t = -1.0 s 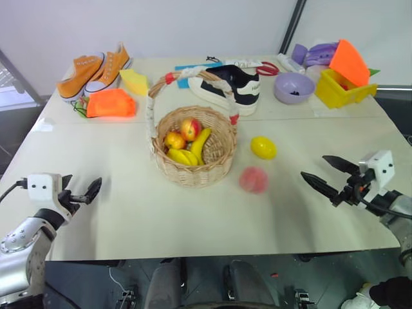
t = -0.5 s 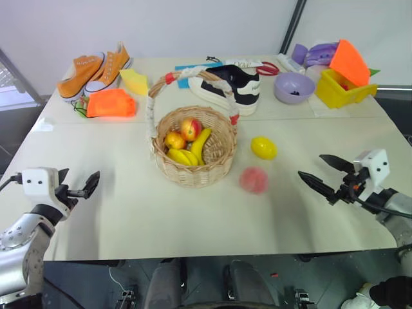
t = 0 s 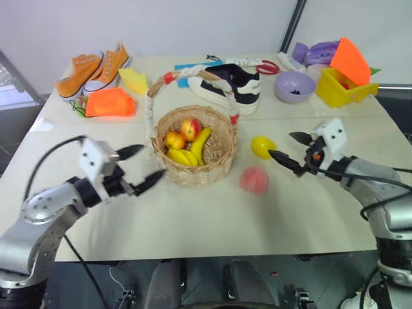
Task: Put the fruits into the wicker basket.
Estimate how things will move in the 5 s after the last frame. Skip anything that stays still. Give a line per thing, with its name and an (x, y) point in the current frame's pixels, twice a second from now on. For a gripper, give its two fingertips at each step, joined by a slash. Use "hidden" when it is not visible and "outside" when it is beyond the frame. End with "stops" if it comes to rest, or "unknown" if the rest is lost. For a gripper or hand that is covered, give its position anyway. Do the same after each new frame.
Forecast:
yellow lemon: (263, 147) (266, 144) (287, 133) (197, 126) (211, 150) (212, 149) (213, 149) (213, 149) (213, 149) (212, 149) (209, 148)
pink peach: (254, 180) (254, 180) (254, 180) (251, 180) (252, 179) (252, 175) (253, 176) (251, 190) (251, 198) (245, 185) (206, 132)
left gripper: (144, 146)/(166, 170) (191, 157)/(207, 190) (170, 160)/(187, 188) (151, 154)/(170, 180) (161, 157)/(179, 184) (187, 166)/(202, 199) (188, 165)/(203, 197) (187, 164)/(202, 196) (187, 164)/(203, 196) (180, 163)/(195, 194) (152, 155)/(169, 183)
right gripper: (288, 133)/(268, 151) (271, 138)/(255, 151) (289, 128)/(272, 140) (200, 117)/(185, 138) (223, 119)/(208, 151) (252, 161)/(238, 183) (254, 156)/(243, 172) (256, 160)/(240, 184) (254, 177)/(239, 198) (246, 173)/(232, 195) (208, 114)/(192, 142)

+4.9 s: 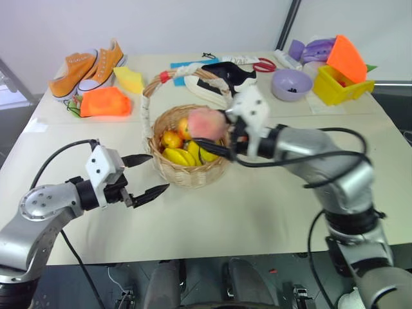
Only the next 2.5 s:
yellow lemon: (209, 149) (210, 147) (217, 145) (249, 136) (338, 140) (352, 142)
pink peach: (207, 126) (204, 156) (208, 150) (237, 137) (325, 141) (338, 144)
wicker basket: (190, 138) (190, 138) (198, 132) (235, 118) (324, 122) (338, 125)
red-yellow apple: (187, 129) (187, 129) (196, 124) (231, 111) (326, 116) (341, 120)
small orange fruit: (171, 140) (171, 140) (179, 134) (212, 121) (302, 119) (316, 120)
yellow banana: (195, 146) (196, 144) (204, 140) (238, 128) (323, 134) (336, 138)
yellow starfruit: (178, 158) (175, 156) (181, 148) (213, 131) (300, 127) (314, 128)
left gripper: (153, 156)/(170, 184) (147, 151)/(167, 178) (152, 148)/(171, 175) (158, 145)/(178, 172) (166, 142)/(184, 169) (165, 143)/(183, 169)
right gripper: (207, 112)/(191, 138) (209, 122)/(194, 156) (229, 112)/(219, 129) (277, 99)/(272, 101) (366, 113)/(363, 116) (393, 144)/(373, 151)

